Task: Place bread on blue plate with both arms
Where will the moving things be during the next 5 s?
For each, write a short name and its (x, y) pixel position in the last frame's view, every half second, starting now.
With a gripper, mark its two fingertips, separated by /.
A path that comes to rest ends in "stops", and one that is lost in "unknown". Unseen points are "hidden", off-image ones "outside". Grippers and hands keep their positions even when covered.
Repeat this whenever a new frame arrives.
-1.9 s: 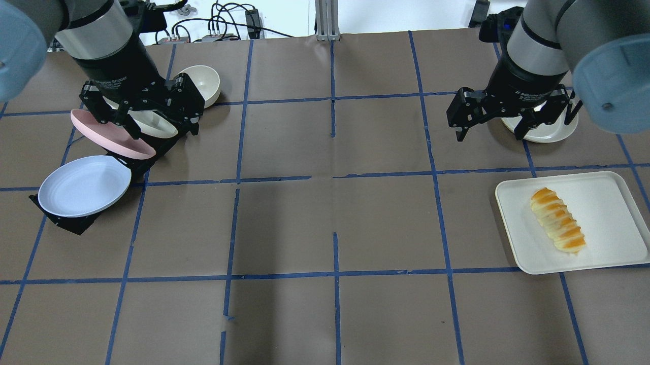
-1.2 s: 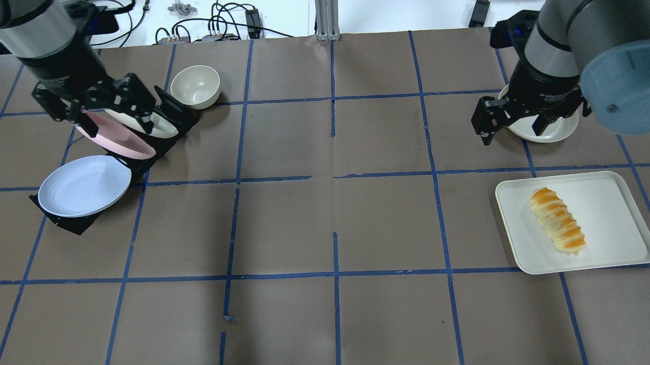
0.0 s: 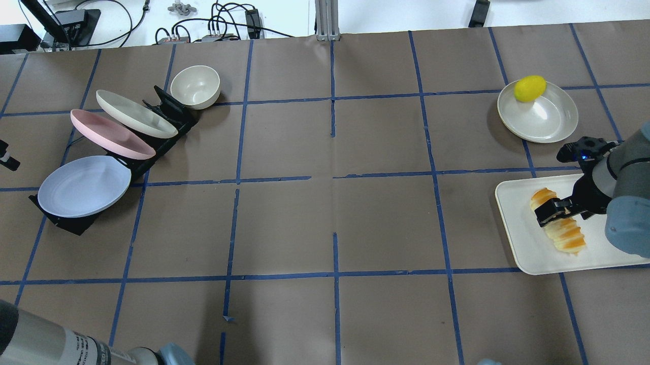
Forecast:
blue plate: (84, 186) (84, 186) (84, 186) (84, 186) (84, 186) (81, 180) (71, 188) (61, 197) (112, 191) (206, 175) (288, 164)
golden bread roll: (558, 220) (558, 220) (558, 220) (557, 220) (557, 220) (562, 215) (534, 191) (507, 167) (480, 164) (457, 169) (440, 174)
robot's left gripper: outside/(17, 167) (28, 176)/(56, 171) (45, 178)/(70, 174) (50, 183)/(71, 179) (61, 181)/(65, 180) (53, 172)/(55, 171) (38, 173)/(40, 173) (22, 183)/(24, 183) (62, 185)/(65, 185) (169, 162)/(172, 161) (263, 148)/(265, 147)
robot's right gripper: (541, 221)/(581, 214) (541, 226)/(578, 221) (542, 225)/(579, 220) (544, 225)/(574, 221) (548, 226)/(566, 222) (560, 220)/(565, 219) (563, 187)/(568, 186) (512, 165)/(518, 164) (480, 167)/(486, 167) (449, 175)/(455, 175) (445, 179)/(451, 178)

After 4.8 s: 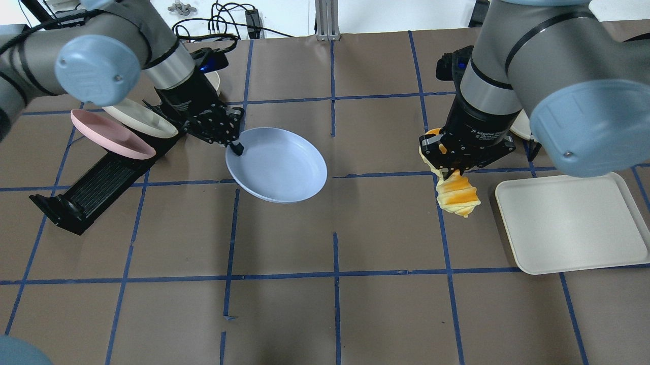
blue plate: (276, 164) (309, 163) (334, 162) (334, 166) stops
golden bread roll: (449, 173) (424, 175) (399, 177) (375, 179) (355, 171) (344, 165) (346, 169) stops
robot's left gripper: (236, 152)/(238, 152) (290, 145)/(292, 145) (302, 148)/(306, 148) (287, 138)/(306, 138) (206, 120)/(245, 121) (166, 106)/(213, 110) (156, 111)/(206, 113) (151, 113)/(203, 112) stops
robot's right gripper: (446, 177)/(452, 177) (435, 182)/(441, 181) (397, 179)/(402, 179) (376, 181)/(381, 181) (354, 171)/(359, 172) (339, 167)/(343, 167) (337, 169)/(348, 169) (325, 157)/(361, 159) (346, 101)/(385, 98) (405, 76)/(450, 70) (426, 96)/(475, 88)

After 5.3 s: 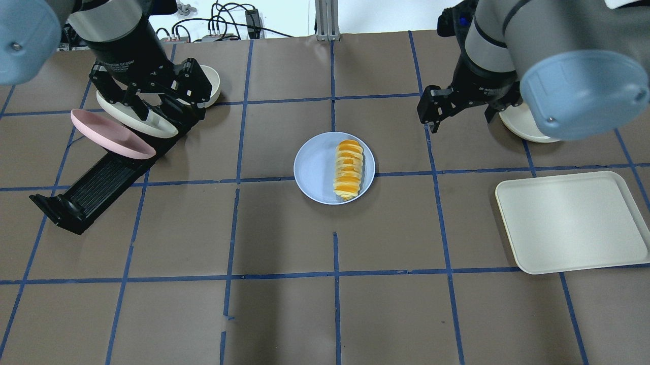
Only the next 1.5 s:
robot's right gripper: (434, 127)/(485, 119) (441, 144)/(495, 141) (453, 132)/(511, 132) (449, 119)/(507, 119)

